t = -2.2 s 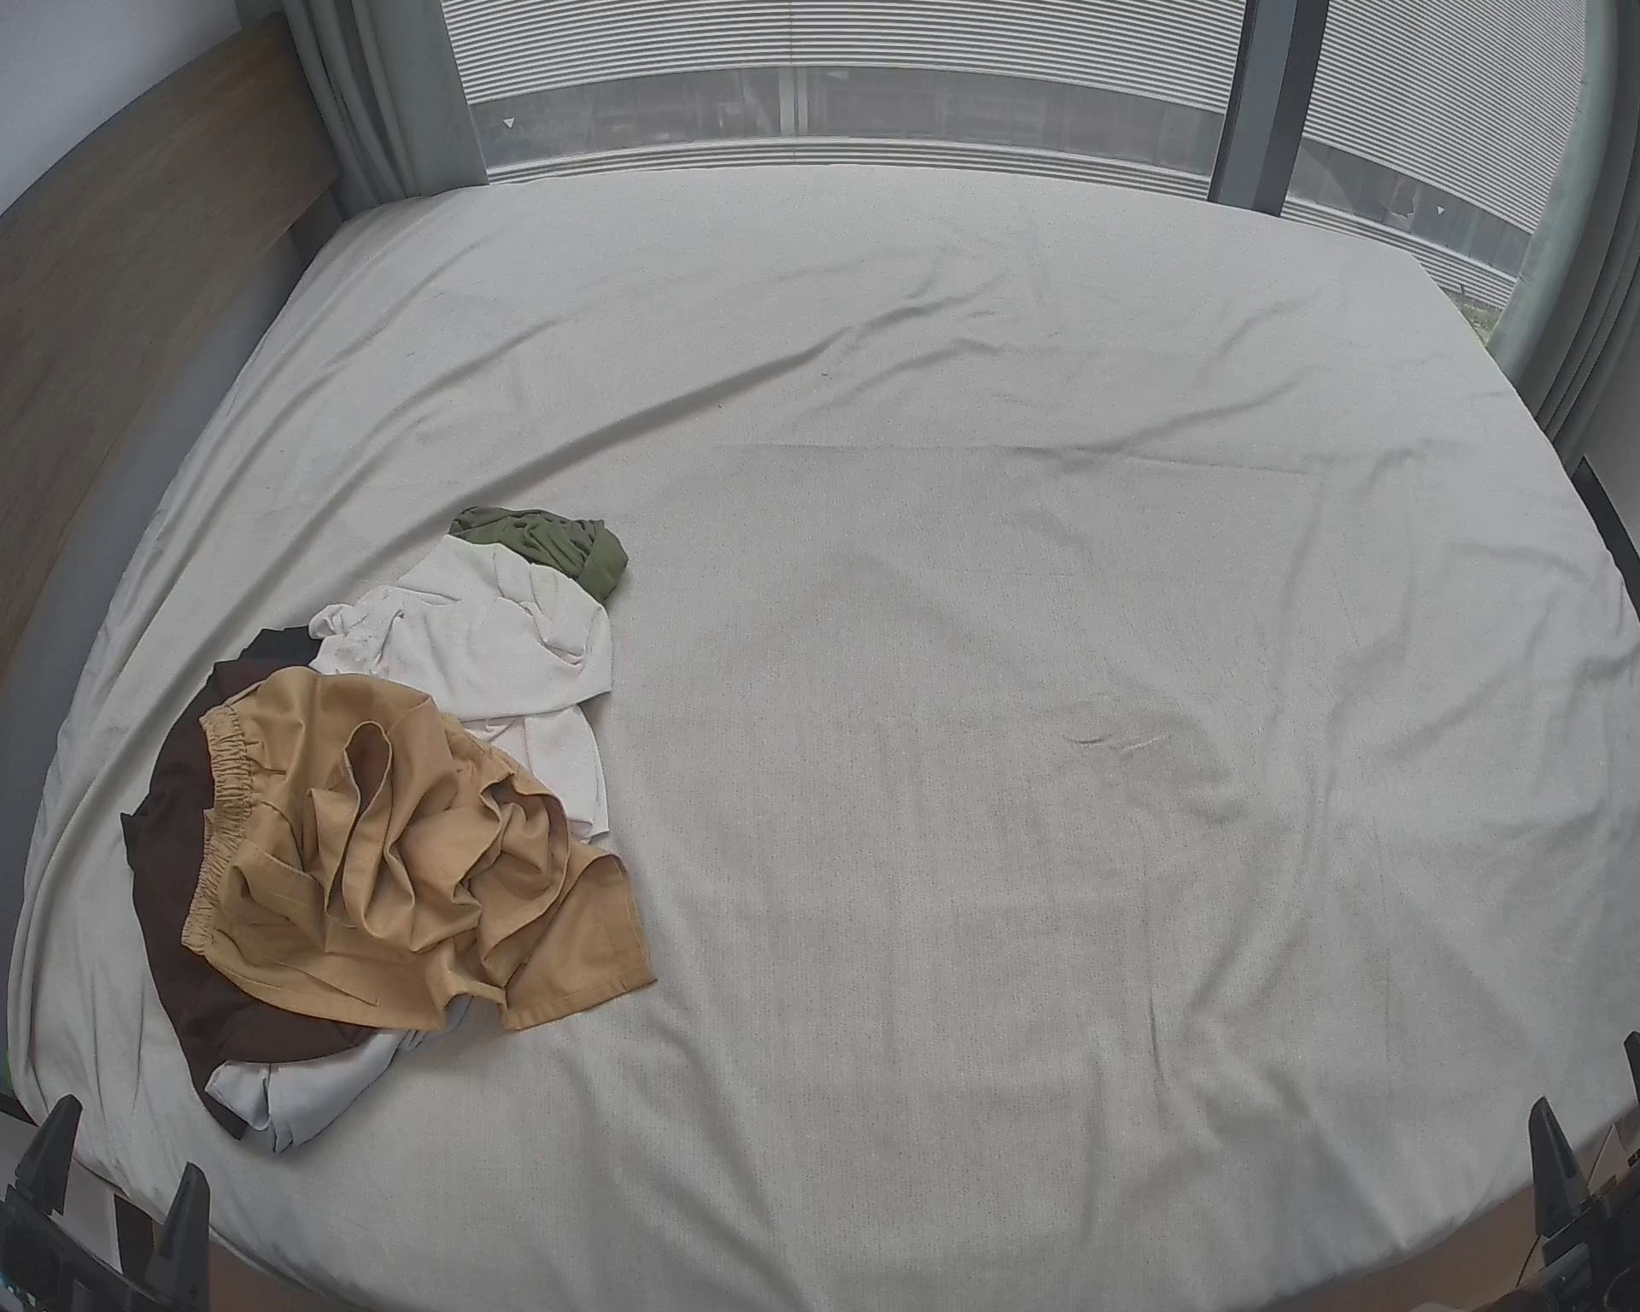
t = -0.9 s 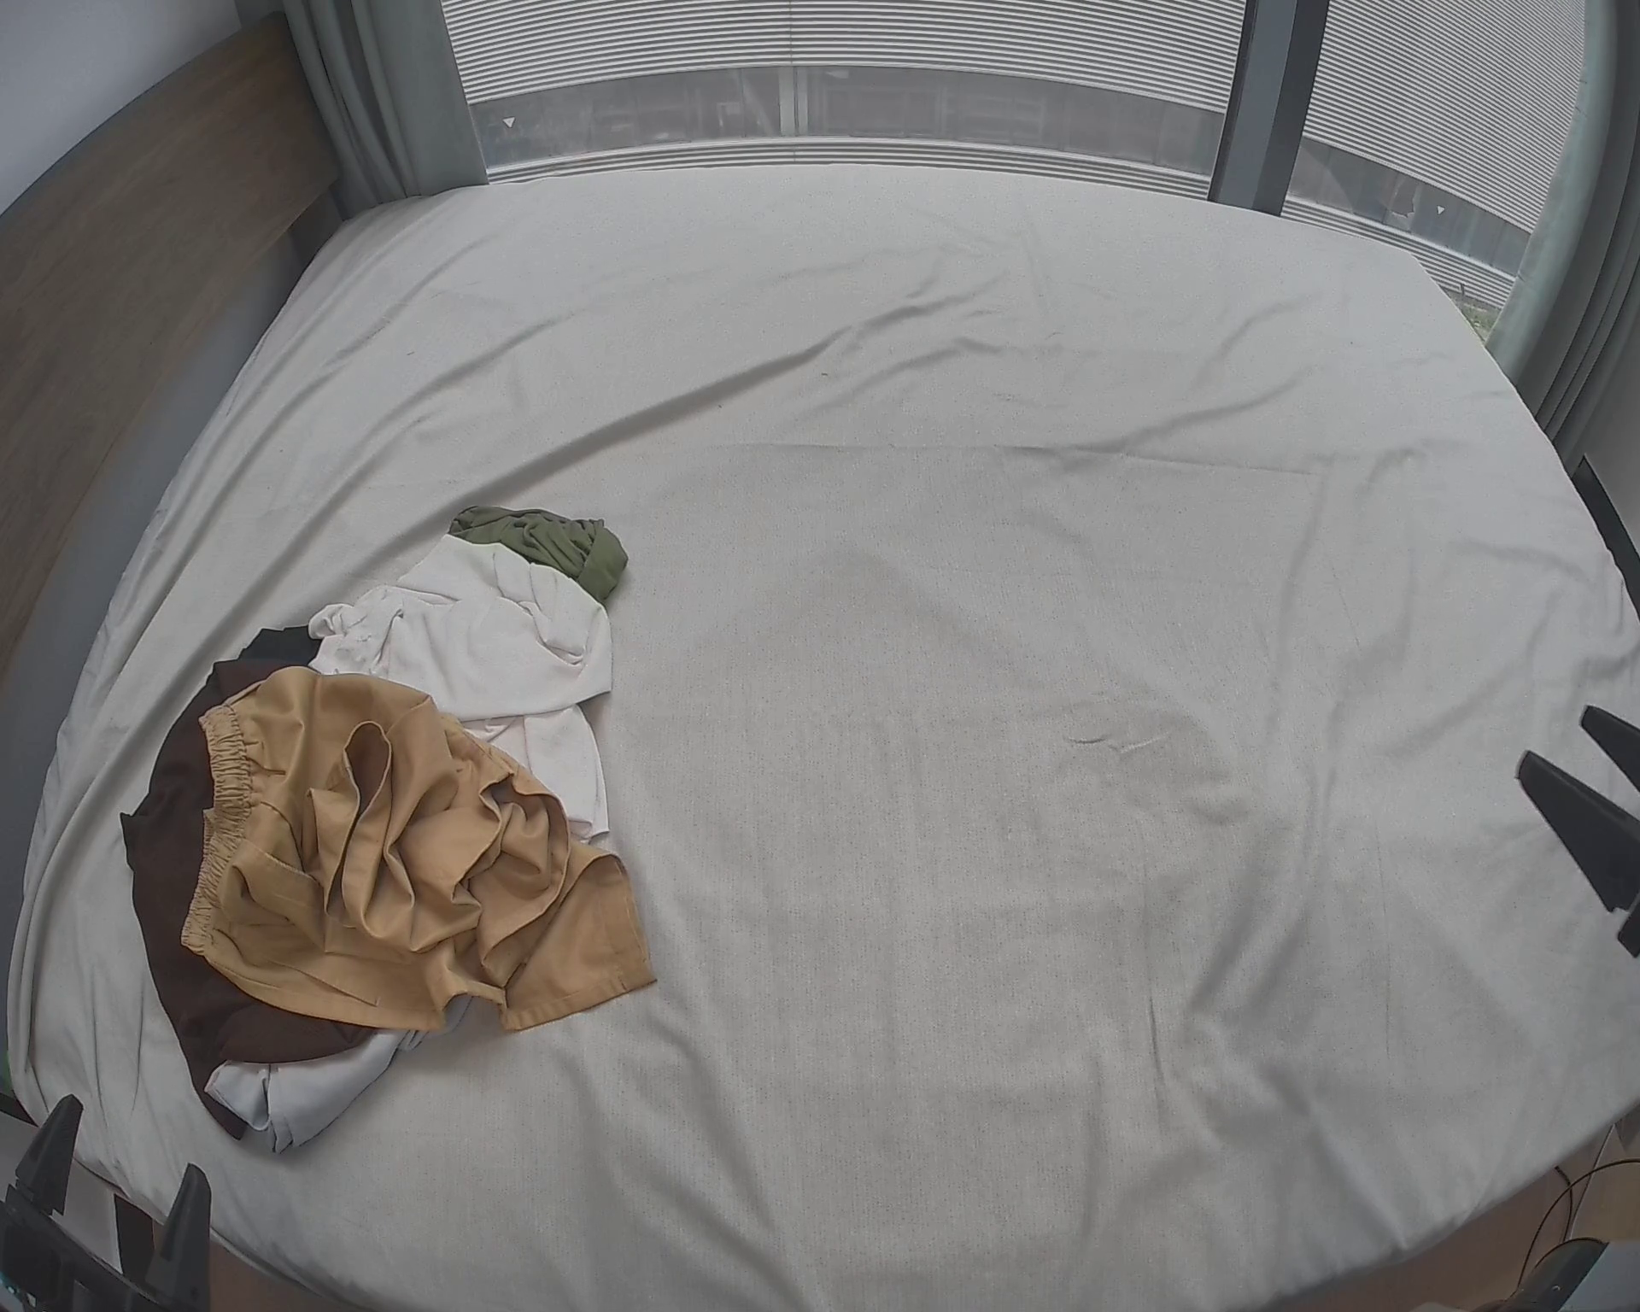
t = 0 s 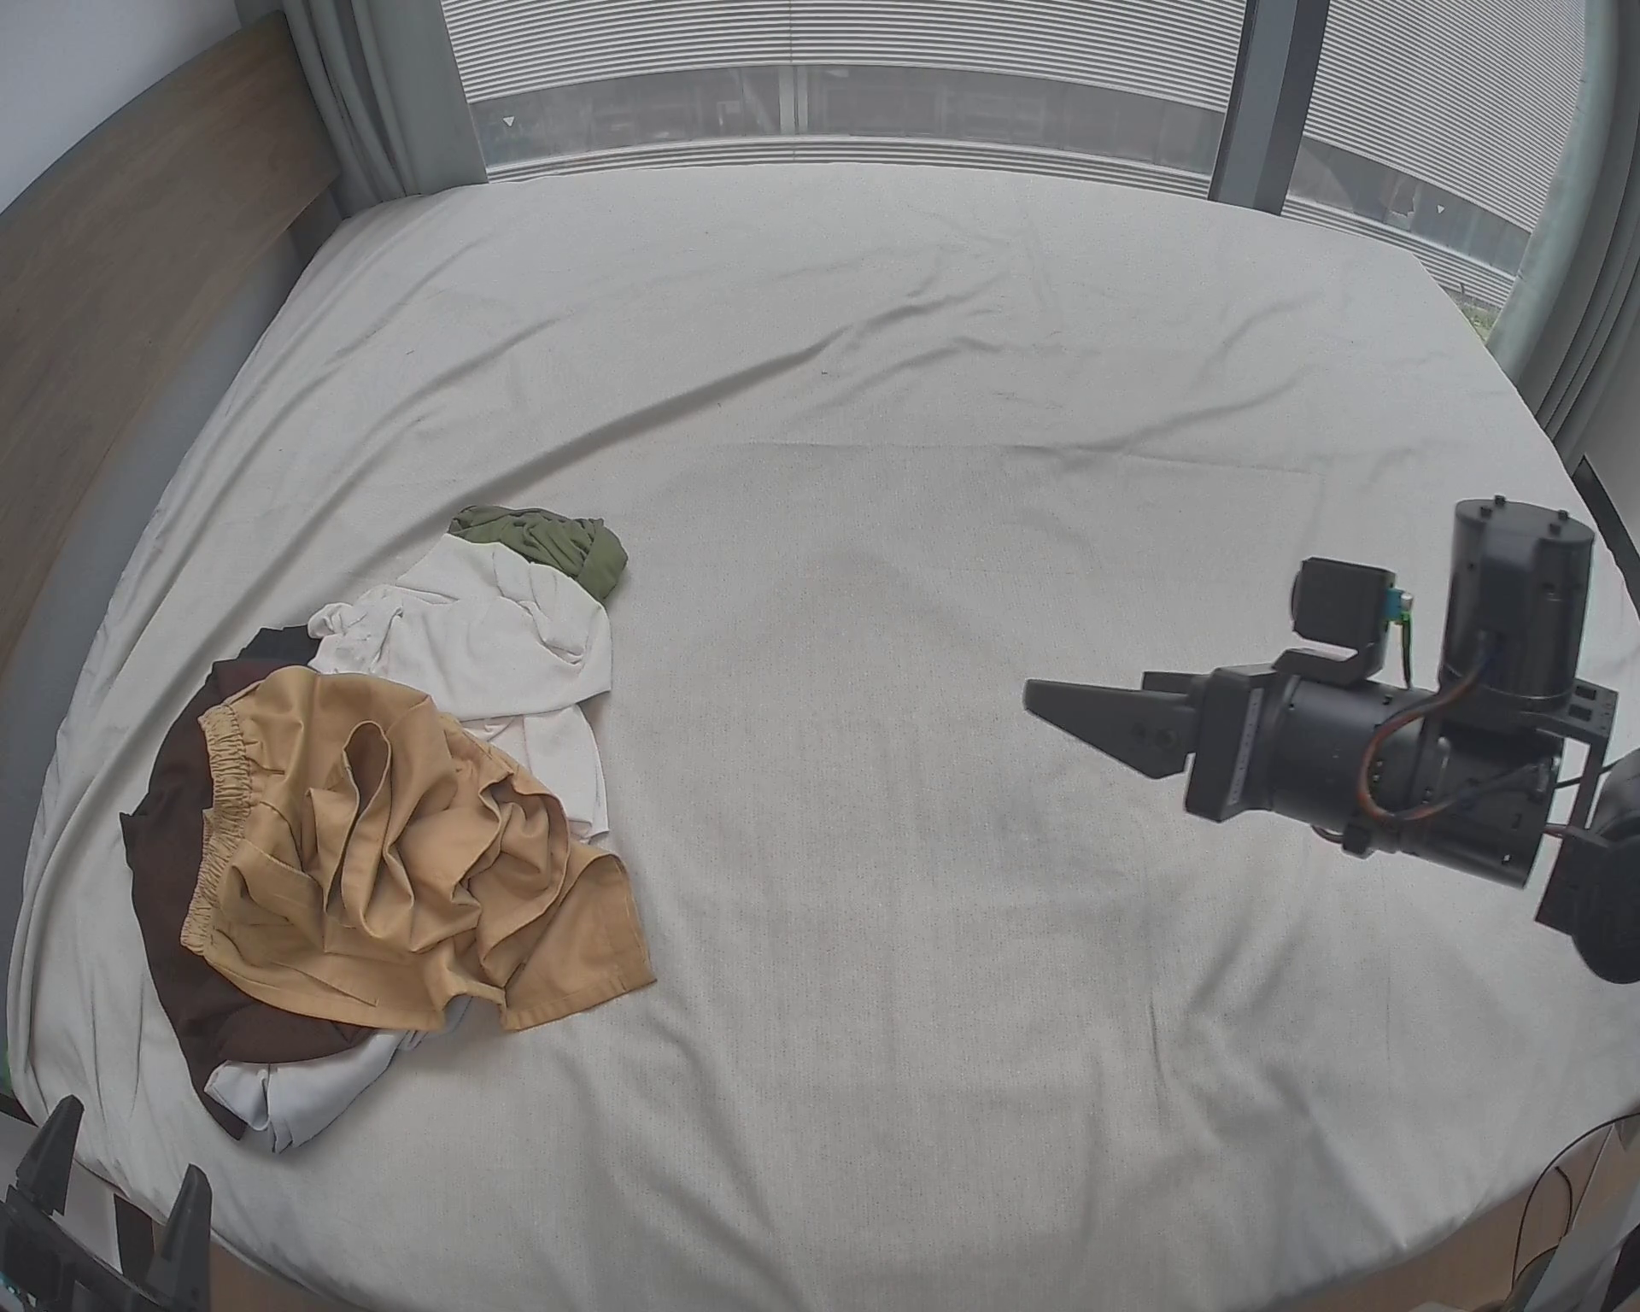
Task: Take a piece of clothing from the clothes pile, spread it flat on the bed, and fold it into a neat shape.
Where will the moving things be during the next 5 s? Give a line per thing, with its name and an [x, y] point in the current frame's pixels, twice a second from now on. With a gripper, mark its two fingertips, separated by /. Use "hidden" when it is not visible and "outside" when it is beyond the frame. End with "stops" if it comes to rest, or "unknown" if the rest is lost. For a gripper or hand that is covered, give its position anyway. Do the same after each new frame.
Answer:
tan drawstring shorts: [400, 866] [400, 866] [400, 866] [400, 866] [400, 866] [400, 866] [400, 866] [404, 866] [426, 869] [467, 871] [541, 881]
robot's right gripper: [1015, 687]/[1133, 678] [821, 766]/[955, 747] [687, 855]/[817, 825] [634, 932]/[757, 898] [573, 956]/[692, 928] [539, 982]/[654, 957] [565, 973]/[619, 963] [612, 965]/[619, 964] [688, 978]/[696, 977] [776, 967]/[783, 966] [897, 946]/[904, 946]

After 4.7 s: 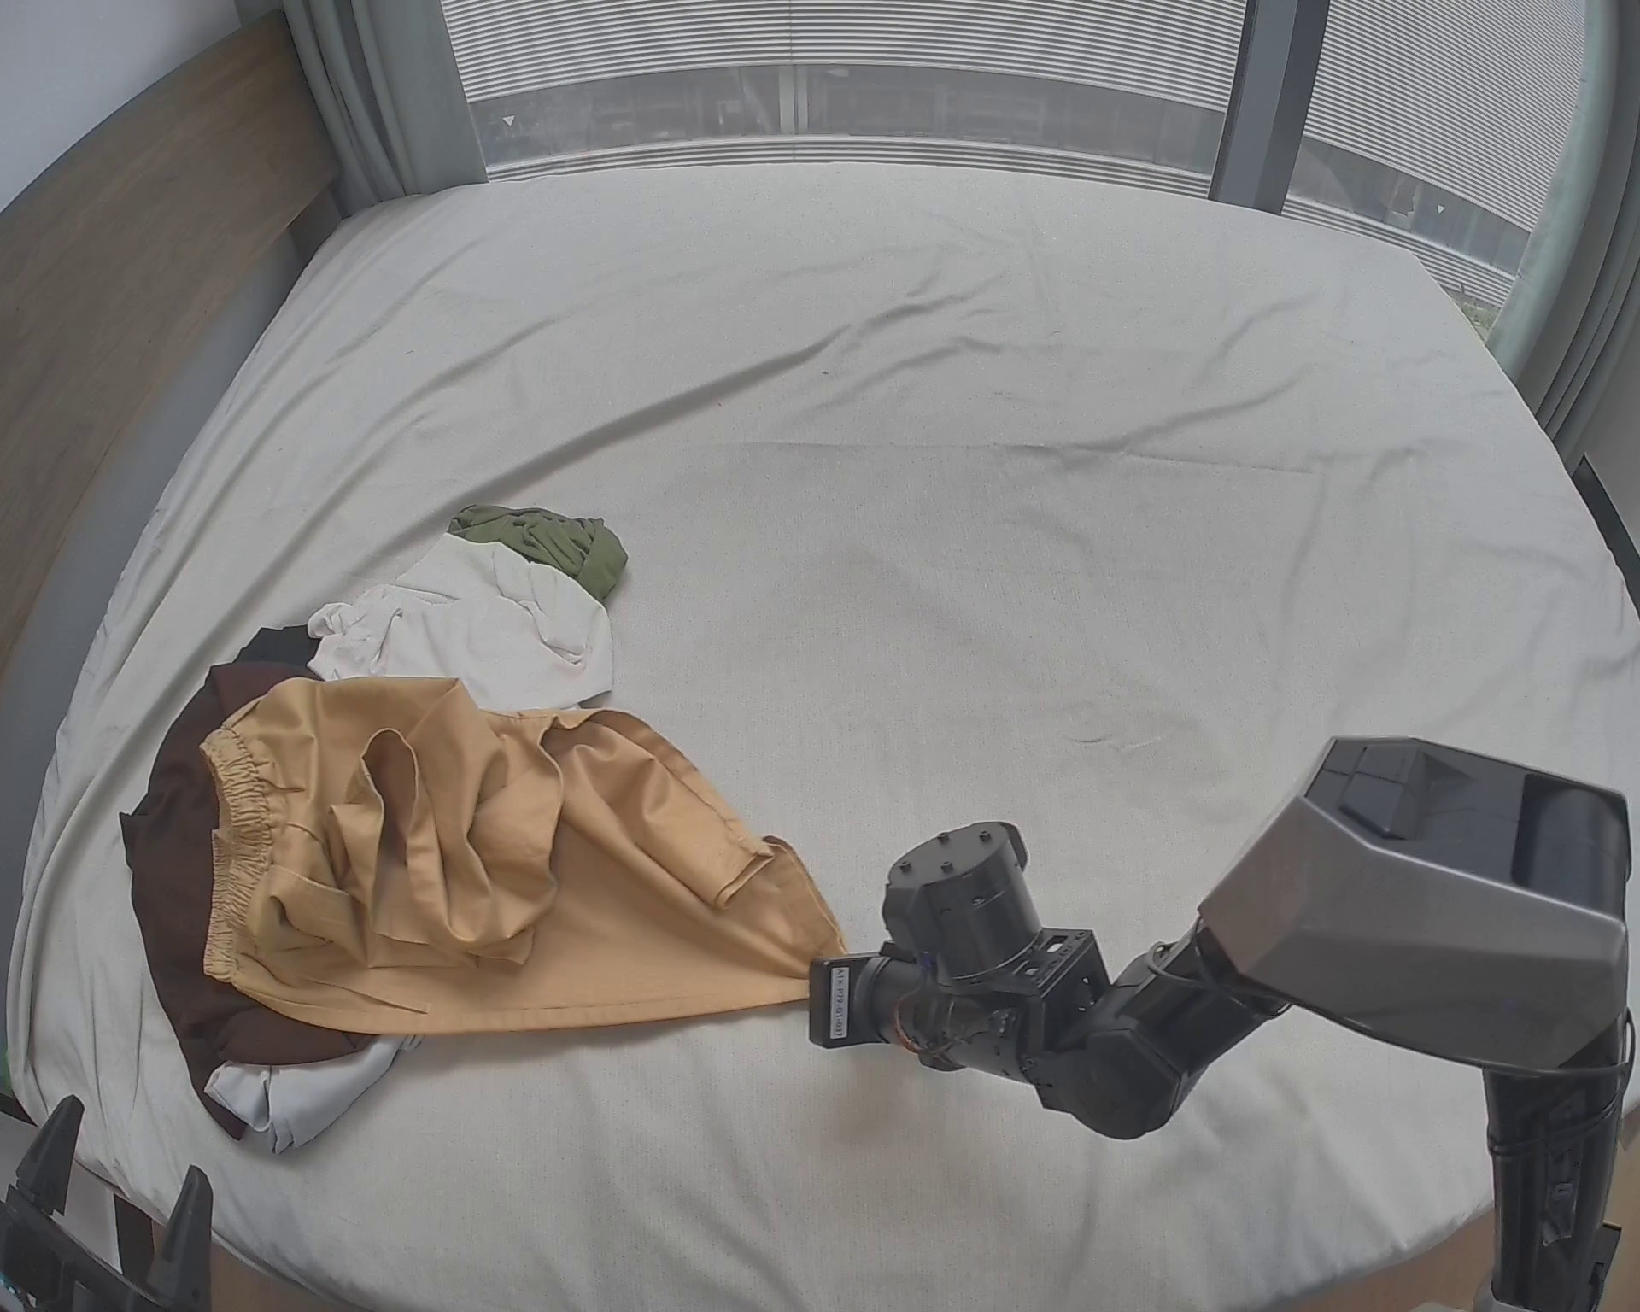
tan drawstring shorts: [487, 871] [577, 887] [649, 906] [717, 924] [782, 944] [810, 954] [829, 961] [848, 969] stops
robot's right gripper: [827, 965]/[835, 964] [943, 940]/[951, 940] [1029, 950]/[1036, 950] [1101, 985]/[1108, 985] [1160, 1012]/[1167, 1012] [1194, 1047]/[1201, 1046] [1204, 1060]/[1210, 1060] [1208, 1050]/[1215, 1050] [1164, 1038]/[1269, 1031] [1209, 903]/[1300, 892] [1100, 822]/[1175, 765]

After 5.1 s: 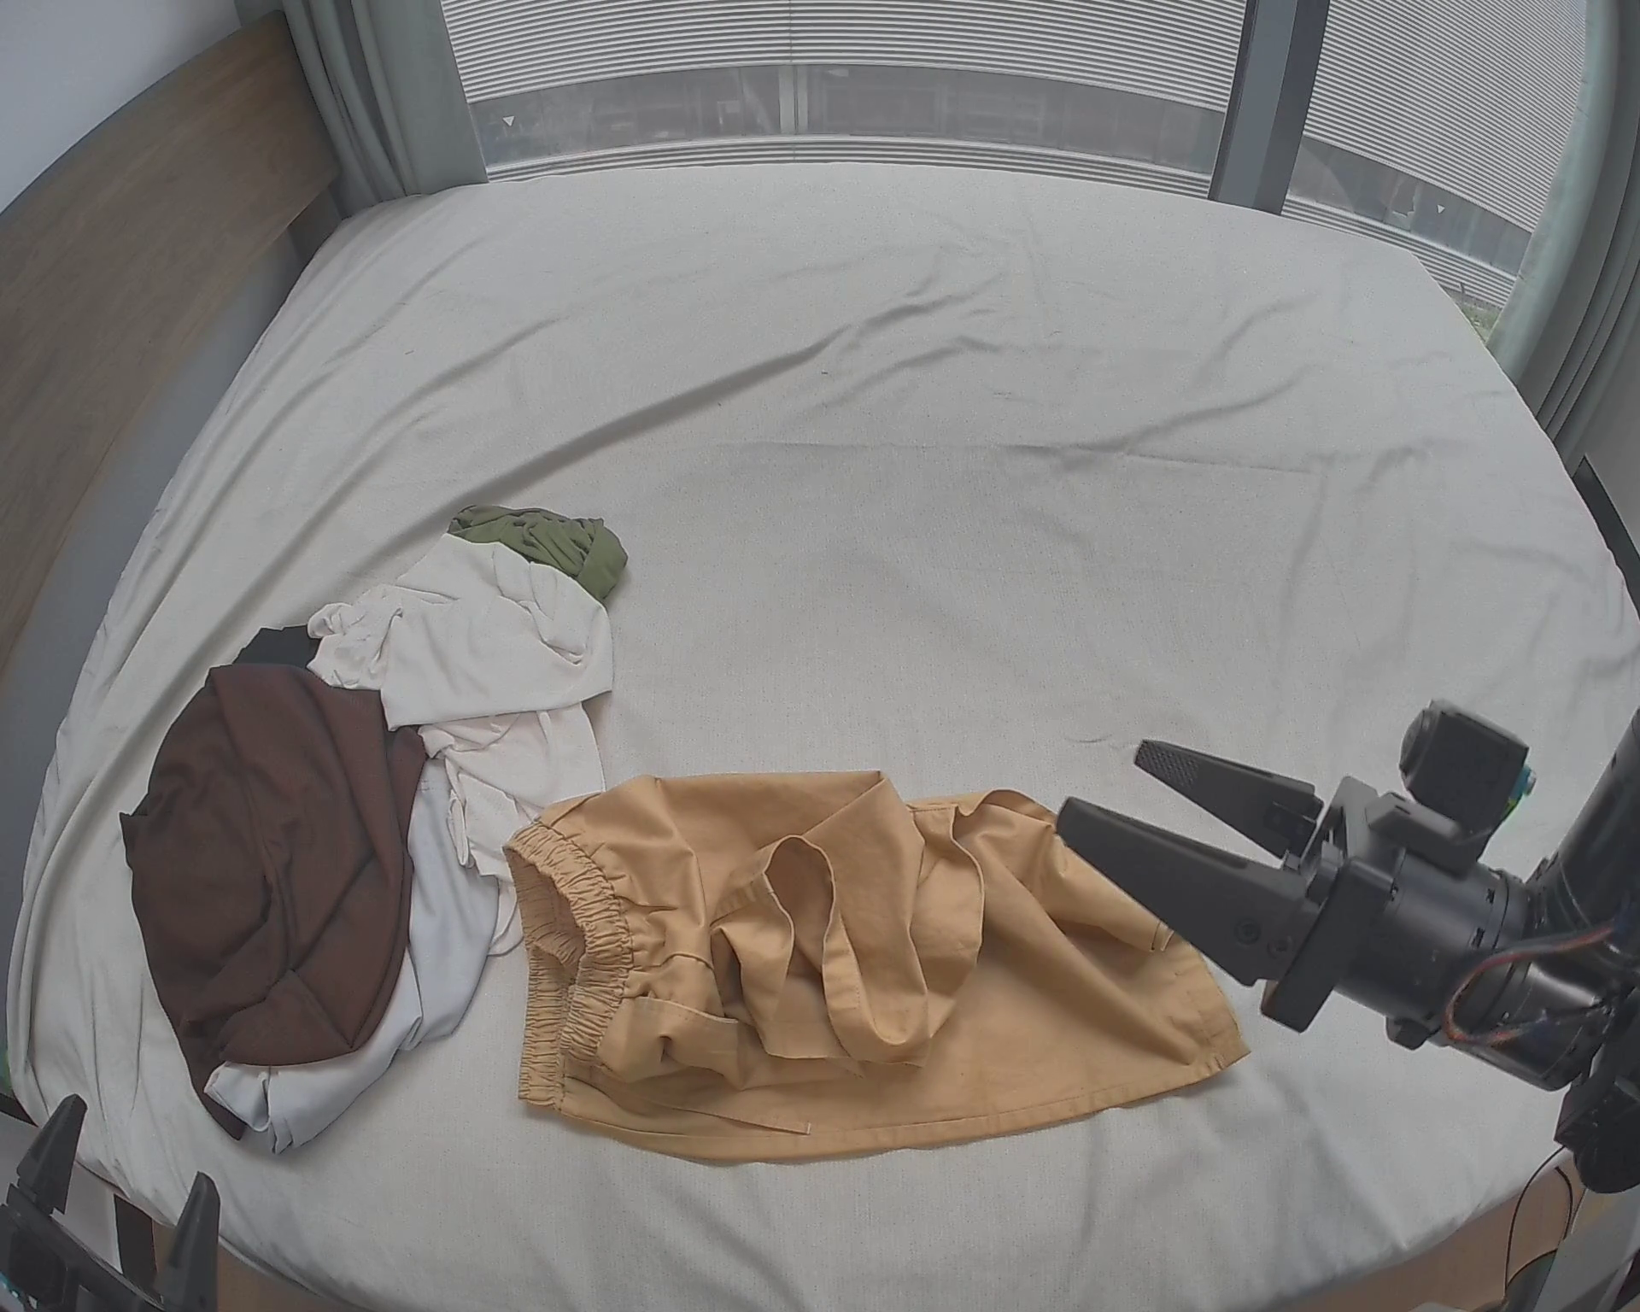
robot's left gripper: [81, 1098]/[202, 1176] [31, 1052]/[144, 1138] [74, 852]/[110, 922] [352, 771]/[397, 785] [432, 803]/[500, 823] [496, 872]/[572, 892] [528, 902]/[608, 919] [577, 933]/[657, 943] [625, 946]/[700, 933] [635, 883]/[687, 838] [634, 937]/[691, 908]
robot's right gripper: [1059, 794]/[1136, 733] [1094, 736]/[1143, 669] [1123, 746]/[1158, 684] [1139, 739]/[1174, 694] [1129, 734]/[1174, 700] [1121, 734]/[1167, 711] [1126, 727]/[1173, 708] stops

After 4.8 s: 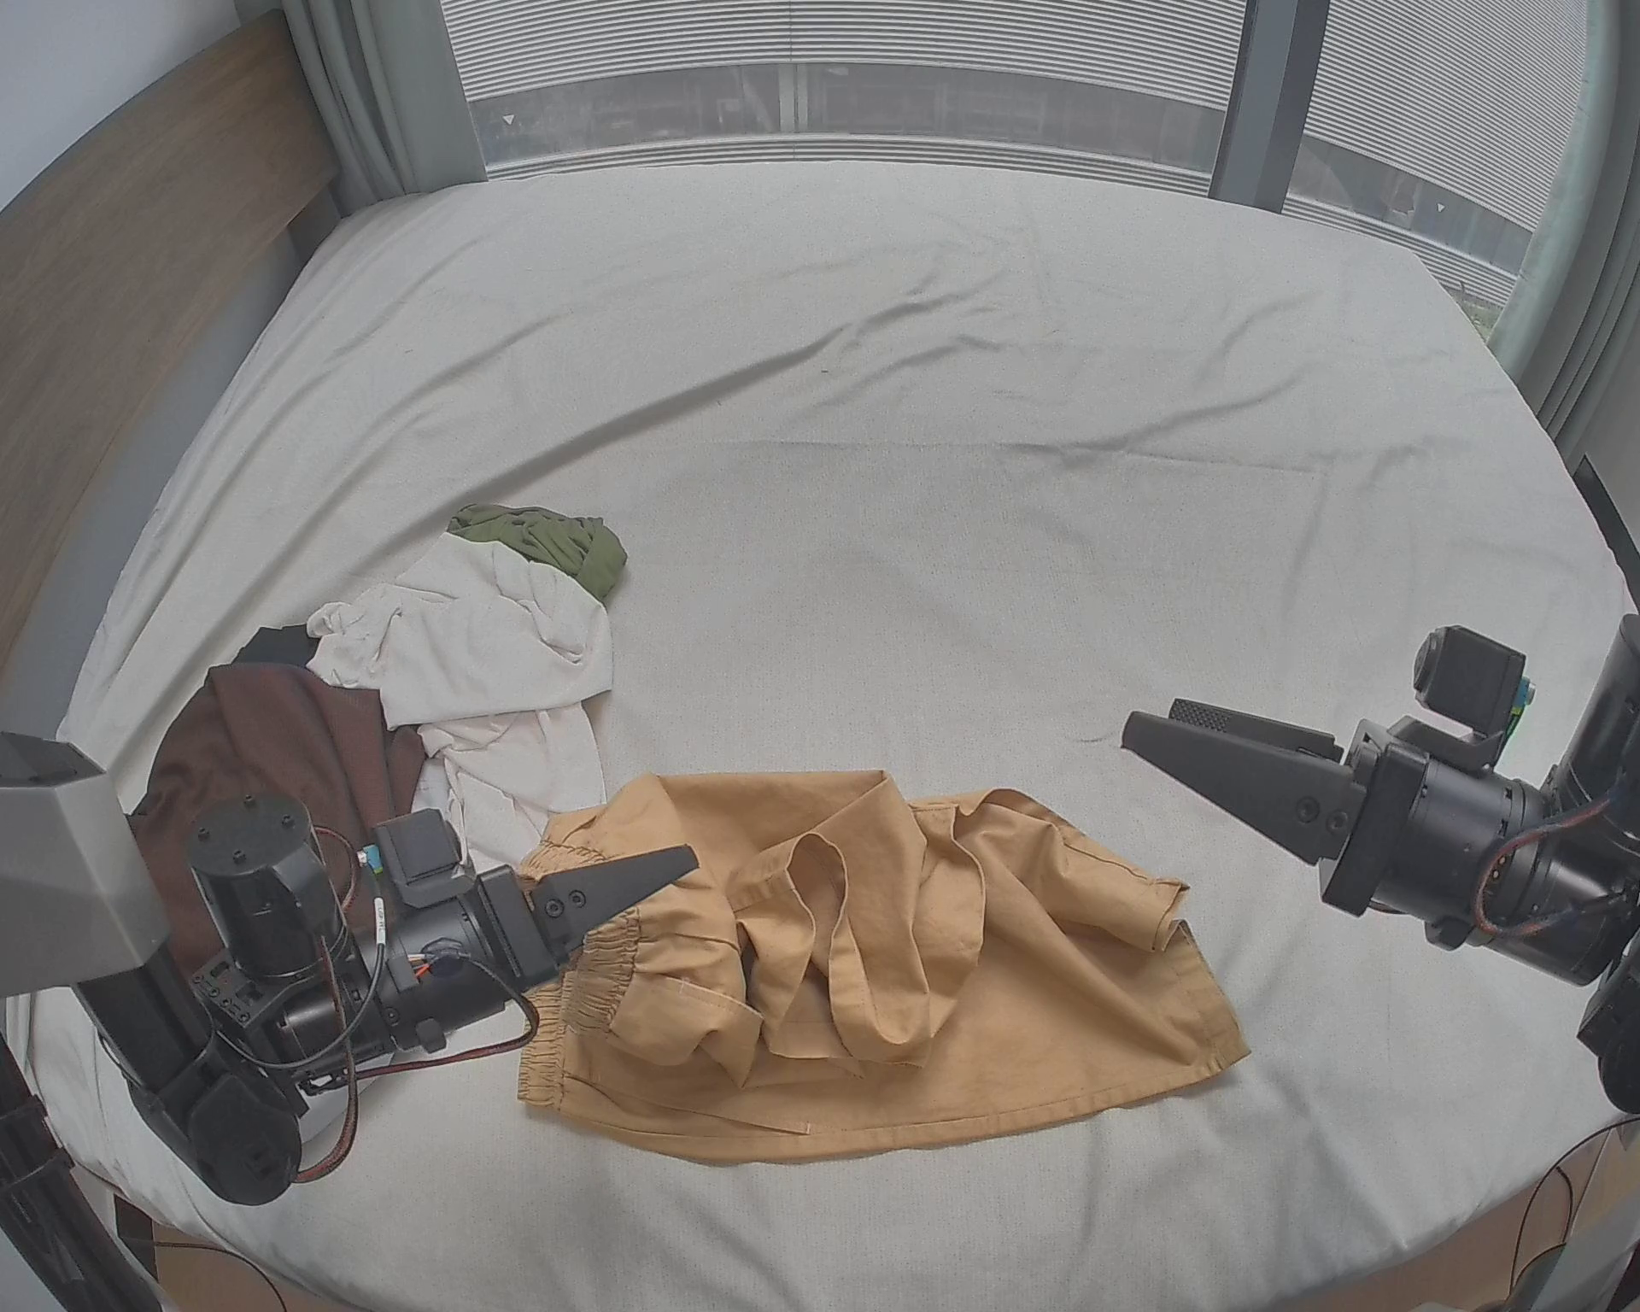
robot's left gripper: [633, 902]/[688, 863] [636, 967]/[709, 970] [648, 985]/[723, 992] [654, 1004]/[715, 1014] [656, 962]/[660, 962] [651, 945]/[656, 945] [644, 926]/[648, 927] [637, 914]/[642, 914] [620, 888]/[624, 888] stops
robot's right gripper: [1135, 719]/[1180, 702] [1134, 720]/[1180, 703] [1134, 721]/[1179, 704] [1134, 721]/[1179, 704] [1131, 731]/[1177, 713] [1056, 817]/[1117, 782] [842, 874]/[939, 841] [761, 913]/[865, 890] [737, 899]/[842, 883] [799, 875]/[803, 875] [889, 936]/[893, 935]

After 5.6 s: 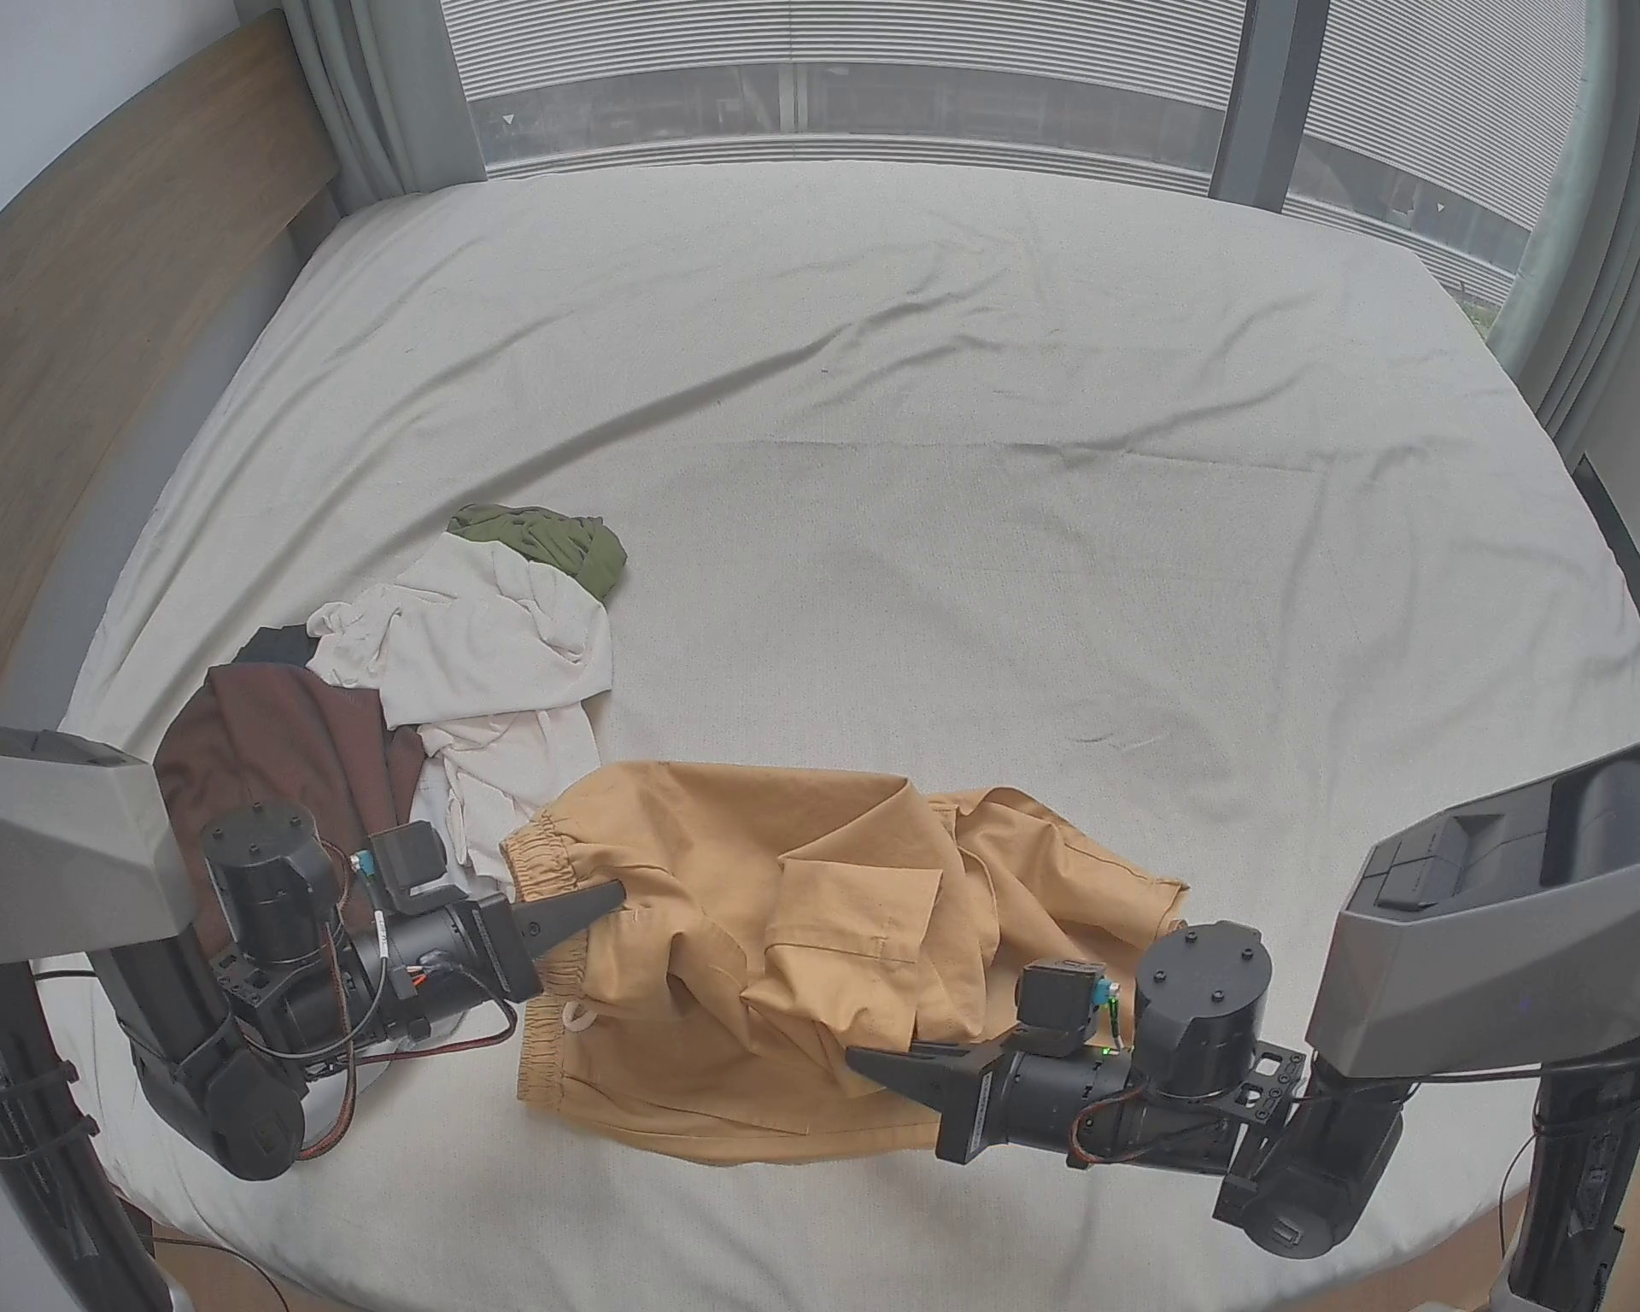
tan drawstring shorts: [846, 961] [846, 961] [846, 961] [846, 958] [846, 956] [846, 953] [852, 936] [853, 918] [853, 909] [856, 894] [861, 871]
robot's left gripper: [615, 889]/[619, 889] [618, 897]/[622, 897] [618, 895]/[622, 895] [618, 893]/[622, 893] [617, 890]/[621, 890] [606, 837]/[610, 836] [597, 784]/[601, 784] [589, 749]/[593, 749] [570, 728]/[573, 728] [533, 700]/[537, 699] [507, 670]/[511, 669]
robot's right gripper: [847, 1052]/[867, 1044] [826, 979]/[919, 944] [804, 904]/[899, 880] [755, 895]/[856, 868] [802, 882]/[808, 881] [861, 824]/[866, 822] [987, 706]/[992, 706] [1039, 654]/[1043, 654] [1072, 638]/[1076, 638] [1127, 601]/[1131, 601] [1179, 566]/[1182, 567]

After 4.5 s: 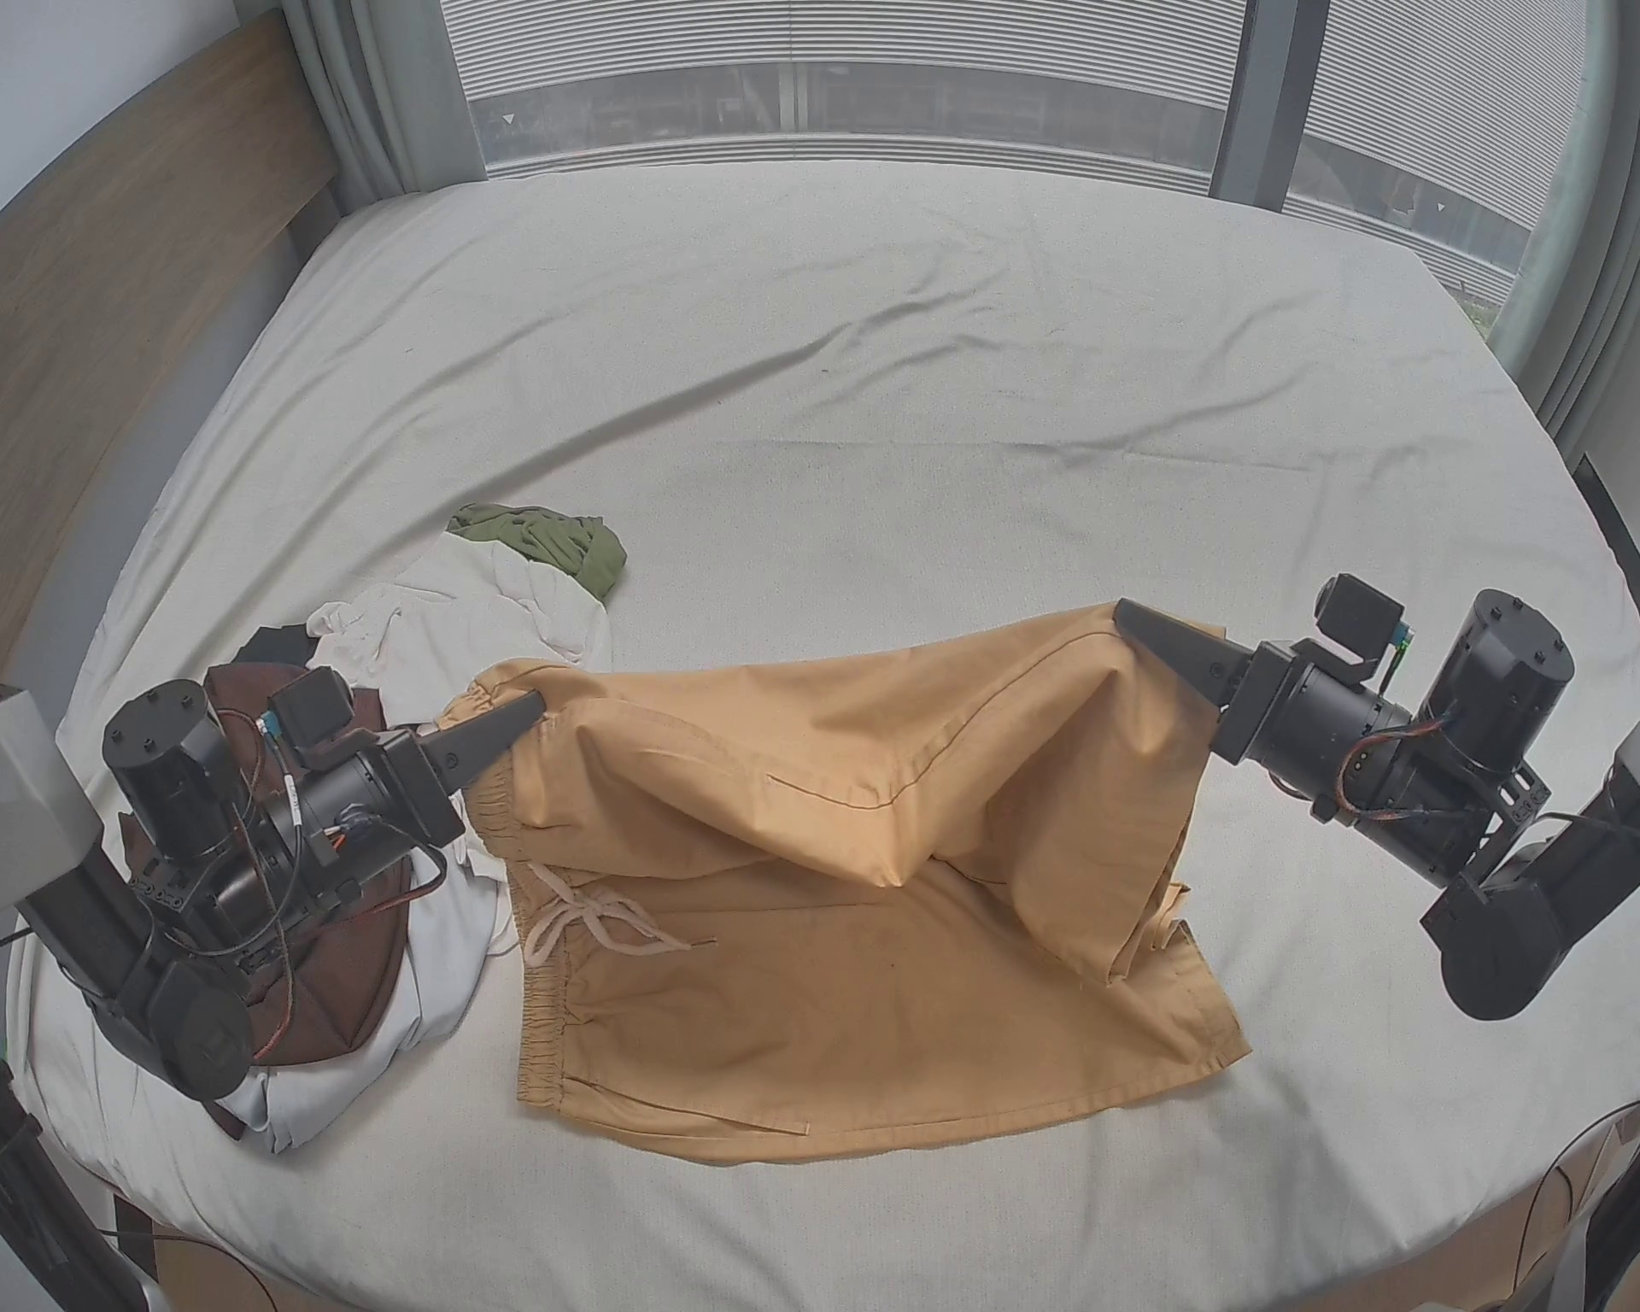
tan drawstring shorts: [856, 894] [861, 871] [864, 853] [869, 833] [869, 824] [871, 821] [863, 810] [857, 807] [853, 808] [851, 813] [851, 827]
robot's left gripper: [533, 700]/[537, 699] [507, 670]/[511, 669] [488, 667]/[491, 666] [480, 663]/[483, 662] [472, 653]/[475, 652] [476, 639]/[479, 638] [482, 602]/[486, 601] [502, 598]/[506, 596] [517, 584]/[521, 582] [525, 580]/[529, 578] [534, 578]/[543, 573]
robot's right gripper: [1127, 601]/[1131, 601] [1179, 566]/[1182, 567] [1206, 539]/[1208, 541] [1232, 515]/[1234, 516] [1250, 501]/[1251, 503] [1251, 499]/[1254, 501] [1229, 481]/[1232, 483] [1191, 477]/[1194, 479] [1169, 482]/[1171, 484] [1141, 484]/[1144, 486] [1136, 503]/[1138, 505]

